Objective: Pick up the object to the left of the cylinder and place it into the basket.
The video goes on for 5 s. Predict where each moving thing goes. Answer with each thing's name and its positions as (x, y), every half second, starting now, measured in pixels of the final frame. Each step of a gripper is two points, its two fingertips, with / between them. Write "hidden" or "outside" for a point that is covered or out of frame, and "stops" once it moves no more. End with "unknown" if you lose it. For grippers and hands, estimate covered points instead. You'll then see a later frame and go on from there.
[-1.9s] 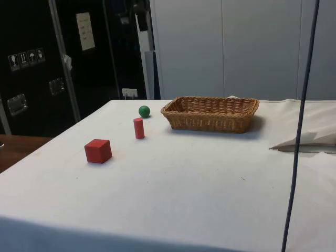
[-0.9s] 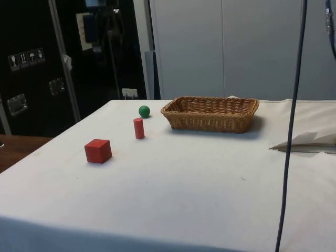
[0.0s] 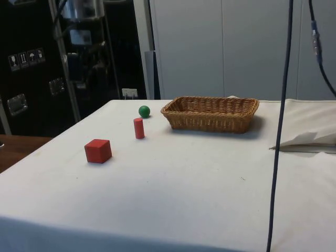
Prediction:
red cube: (98, 151) (98, 151) (98, 151) (98, 151) (99, 151) (100, 150) (100, 148) (103, 139) (111, 127) (124, 120) (140, 115)
black two-finger gripper: (85, 101)/(103, 88) (80, 114)/(99, 100) (80, 130)/(98, 113) (84, 139)/(102, 123) (88, 146)/(104, 132) (93, 153)/(105, 140) (94, 154)/(104, 142) (97, 145)/(107, 133) (106, 134)/(116, 122) (119, 127)/(128, 116) (136, 122)/(143, 111)

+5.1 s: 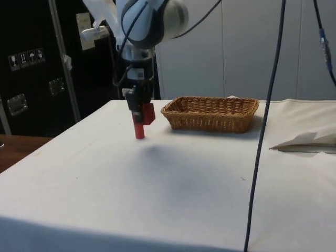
red cube: (144, 114) (150, 101) (162, 90) (177, 88) (189, 88) (198, 88) (206, 89) (211, 93) (211, 96) (210, 99) (207, 101)
black two-finger gripper: (139, 121)/(146, 110) (146, 107)/(153, 98) (159, 96)/(165, 88) (175, 93)/(179, 85) (186, 93)/(190, 85) (197, 93)/(199, 86) (205, 95)/(207, 87) (208, 99)/(211, 90) (208, 101)/(211, 93) (207, 104)/(210, 96) (205, 107)/(208, 98)

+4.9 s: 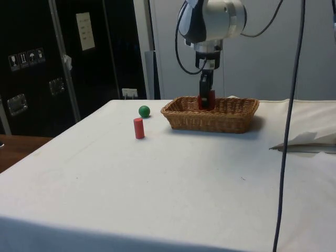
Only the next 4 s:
red cube: (207, 100) (207, 103) (208, 106) (208, 109) stops
black two-finger gripper: (205, 106)/(207, 98) (206, 109)/(208, 100) (206, 112)/(208, 104) (205, 114)/(208, 102) (201, 108)/(204, 97) (195, 101)/(198, 91) (191, 97)/(195, 88) (187, 98)/(191, 88) (182, 99)/(186, 89)

